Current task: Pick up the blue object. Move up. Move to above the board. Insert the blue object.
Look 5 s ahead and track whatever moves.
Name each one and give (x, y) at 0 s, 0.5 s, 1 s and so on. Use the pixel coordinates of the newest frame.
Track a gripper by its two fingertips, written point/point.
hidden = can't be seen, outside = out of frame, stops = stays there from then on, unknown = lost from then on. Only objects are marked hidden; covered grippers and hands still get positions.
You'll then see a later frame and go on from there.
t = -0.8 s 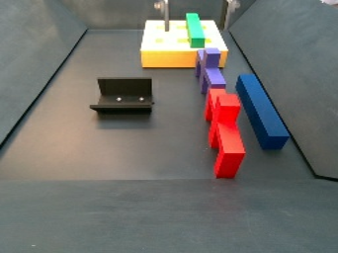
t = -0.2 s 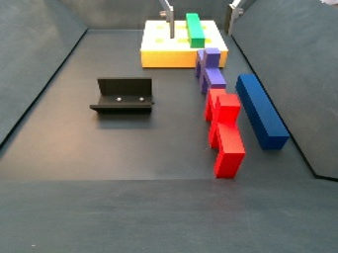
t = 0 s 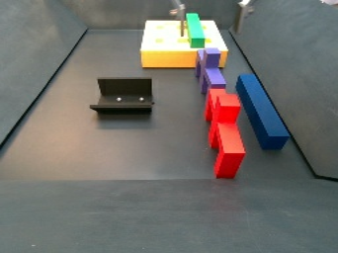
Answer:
long blue block: (261, 110) (261, 110) (261, 110) (261, 110) (261, 110) (261, 110) (263, 110) (265, 111) (263, 111) (261, 109) (264, 102)
gripper: (181, 33)/(232, 31) (212, 49)/(258, 48) (237, 73)/(280, 71) (242, 86)/(283, 84) (242, 99)/(281, 97) (243, 106)/(283, 105) (242, 109)/(281, 107) (252, 109)/(270, 108) (251, 109)/(269, 109) (249, 107)/(267, 107) (250, 106)/(268, 106)

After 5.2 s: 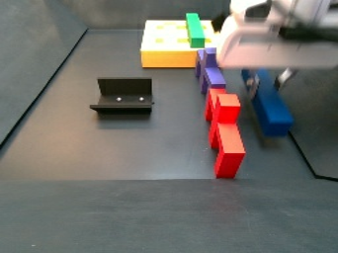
long blue block: (266, 98) (303, 32) hidden hidden hidden hidden hidden (173, 4) (172, 9) (171, 17) (170, 25)
gripper: (254, 93)/(272, 93) (277, 32)/(300, 32) outside outside outside outside outside outside (163, 11)/(176, 11) (163, 20)/(176, 20) (162, 27)/(175, 27)

